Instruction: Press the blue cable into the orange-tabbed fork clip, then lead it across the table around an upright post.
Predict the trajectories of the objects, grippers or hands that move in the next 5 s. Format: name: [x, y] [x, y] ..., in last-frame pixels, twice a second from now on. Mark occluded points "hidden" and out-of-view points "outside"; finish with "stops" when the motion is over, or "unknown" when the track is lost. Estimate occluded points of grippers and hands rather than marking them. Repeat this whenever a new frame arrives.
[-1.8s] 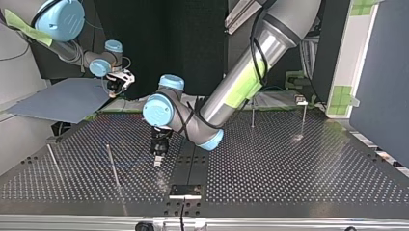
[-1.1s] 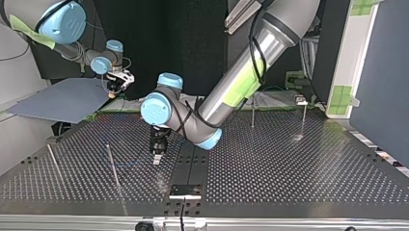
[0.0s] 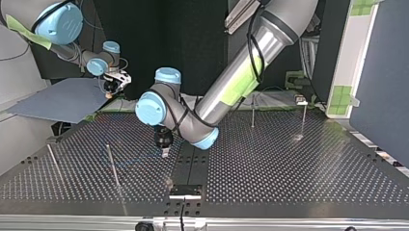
robot's left gripper: [163, 151] [165, 154] [163, 152] [143, 143] [129, 137] [123, 142] [127, 139] [128, 140] [139, 144] [138, 143] [136, 141]

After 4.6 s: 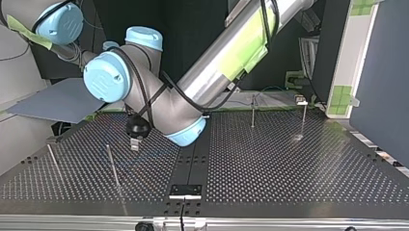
robot's left gripper: [139, 143] [134, 142] [123, 143] [124, 144] [137, 139] [151, 129] [163, 118] [180, 109] [198, 107] [203, 95] [209, 83]

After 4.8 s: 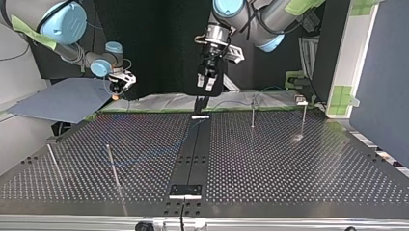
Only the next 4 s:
robot's left gripper: [205, 88] [214, 74] [220, 59] stops

